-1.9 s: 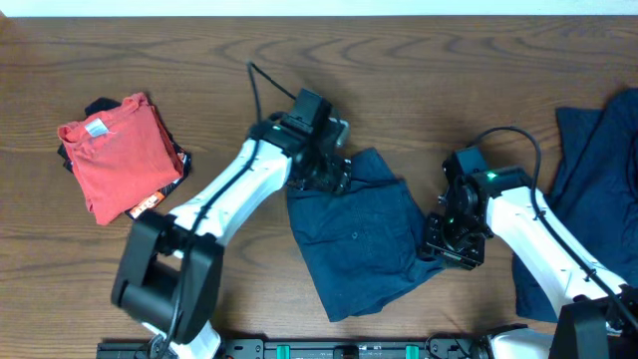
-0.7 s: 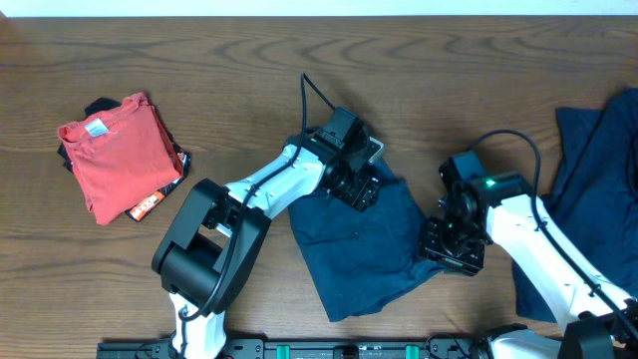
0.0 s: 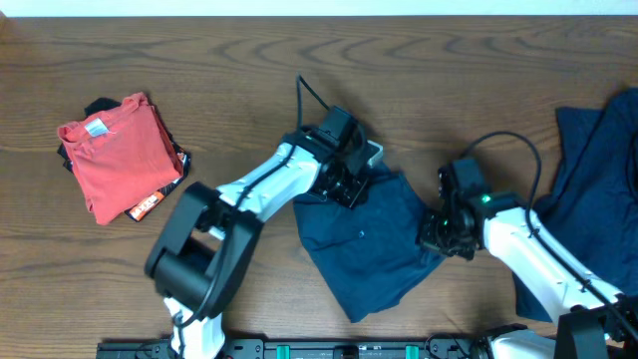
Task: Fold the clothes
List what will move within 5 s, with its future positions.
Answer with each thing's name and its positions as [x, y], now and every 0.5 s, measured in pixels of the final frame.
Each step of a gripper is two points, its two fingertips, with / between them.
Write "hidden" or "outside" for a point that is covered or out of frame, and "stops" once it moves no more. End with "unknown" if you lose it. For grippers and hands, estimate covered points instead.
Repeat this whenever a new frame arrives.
folded navy shorts: [367, 236] [364, 215] [360, 194] [359, 185] [359, 185] [366, 185] [274, 132] [155, 135] [137, 145] [131, 147] [130, 148]
robot's left gripper: [366, 200]/[367, 200] [345, 168]/[348, 169] [313, 164]/[324, 164] [284, 147]/[328, 144] [296, 156]/[335, 157] [348, 164]/[349, 164] [247, 106]/[248, 106] [78, 138]/[82, 134] [56, 157]/[82, 118] [205, 155]/[244, 137] [216, 228]/[266, 219]
robot's right gripper: [425, 244]/[425, 244] [429, 161]/[429, 161] [413, 150]/[413, 150] [413, 144]/[437, 147] [424, 149]/[453, 152] [425, 152]/[454, 155] [425, 156]/[455, 160] [426, 156]/[455, 160] [425, 159]/[457, 163] [414, 165]/[460, 170] [420, 201]/[469, 209]

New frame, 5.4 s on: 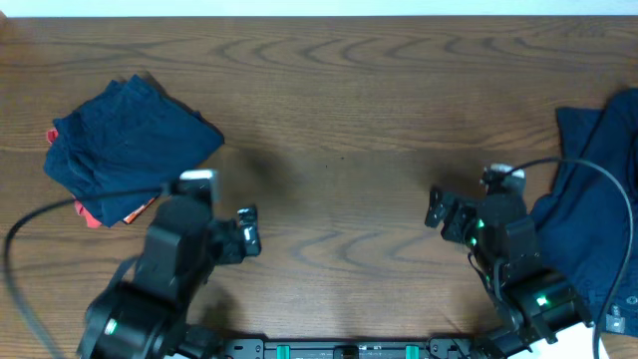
robot's left gripper: [200, 210]/[255, 208] [183, 216]/[240, 212] [183, 216]/[240, 212] [182, 216]/[240, 212] [182, 216]/[240, 212] [182, 216]/[240, 212] [167, 232]/[224, 223] [184, 211]/[234, 211] [179, 202]/[232, 205] stops
robot's right gripper: [434, 189]/[483, 201] [443, 220]/[492, 234] [457, 214]/[505, 227] [462, 197]/[514, 195] stops

